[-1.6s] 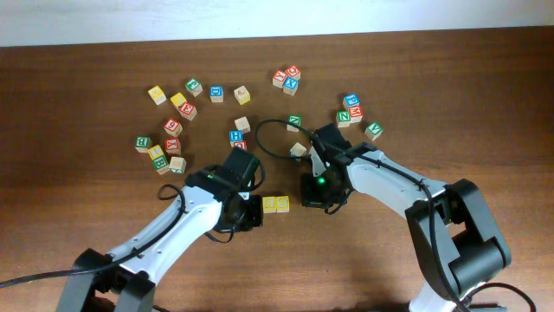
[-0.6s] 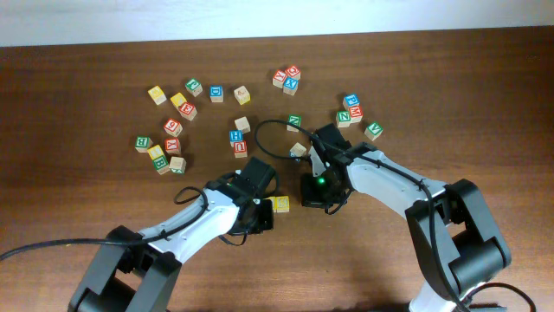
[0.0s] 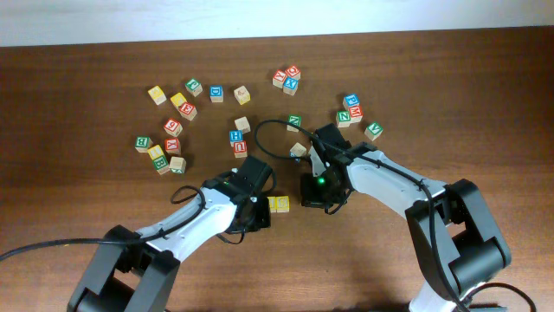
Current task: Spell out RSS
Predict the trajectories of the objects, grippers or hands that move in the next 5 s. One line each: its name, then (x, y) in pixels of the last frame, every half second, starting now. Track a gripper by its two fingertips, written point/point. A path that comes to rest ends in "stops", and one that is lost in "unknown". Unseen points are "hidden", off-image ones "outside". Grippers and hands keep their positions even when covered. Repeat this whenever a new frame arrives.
robot's left gripper: (256, 223)/(256, 223) (256, 222)/(256, 222) (256, 221)/(256, 221) (256, 221)/(256, 221) (256, 226)/(256, 226) (224, 200)/(224, 200) (180, 201)/(180, 201) stops
robot's right gripper: (305, 205)/(307, 205) (305, 205)/(307, 205) (305, 205)/(307, 205) (305, 205)/(307, 205) (306, 207)/(308, 208) (299, 219)/(301, 219) (283, 227)/(283, 227) (283, 226)/(283, 226) (284, 221)/(284, 221) stops

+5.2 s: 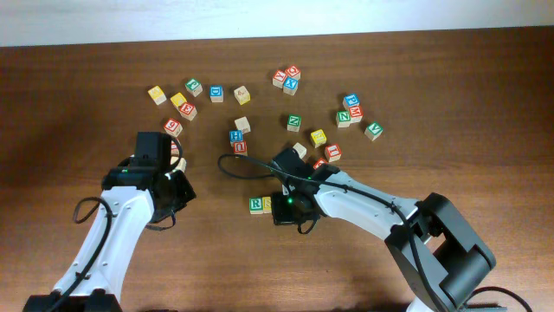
robot's left gripper: (177, 202)/(177, 202) (181, 202)/(181, 202) (226, 213)/(226, 213) (240, 210)/(240, 210) (245, 206)/(245, 206) (246, 206)/(246, 206) (246, 205)/(246, 205) (246, 207)/(246, 207) (243, 208)/(243, 208) (221, 204)/(221, 204) (169, 203)/(214, 194)
robot's right gripper: (283, 219)/(283, 219) (298, 224)/(298, 224) (306, 198)/(306, 198) (294, 203)/(294, 203) (293, 203)/(293, 203) (291, 203)/(291, 203) (292, 204)/(292, 204) (292, 204)/(292, 204) (293, 206)/(293, 206) (313, 208)/(313, 208) (352, 224)/(382, 223)

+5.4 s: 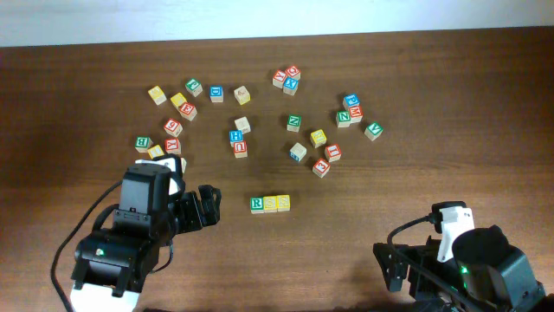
robot's left gripper: (169, 204)/(214, 194) (169, 204)/(214, 194) (169, 204)/(213, 194) (169, 204)/(213, 194) (169, 204)/(213, 194) (169, 204)/(213, 194) (169, 204)/(213, 194) (169, 204)/(213, 194) (166, 205)/(212, 199) (155, 215)/(202, 218) (150, 198)/(198, 205)
robot's right gripper: (369, 240)/(414, 238) (370, 240)/(416, 239) (392, 200)/(438, 195) (384, 189)/(428, 181) (386, 190)/(431, 184) (394, 187)/(440, 185) stops

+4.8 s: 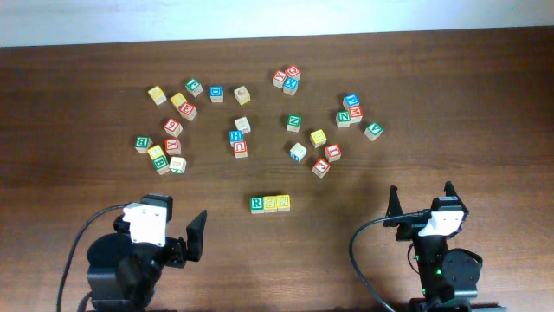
robot's left gripper: (151, 204)/(199, 211) (145, 188)/(194, 195) (137, 195)/(186, 195) (135, 200)/(182, 196) stops

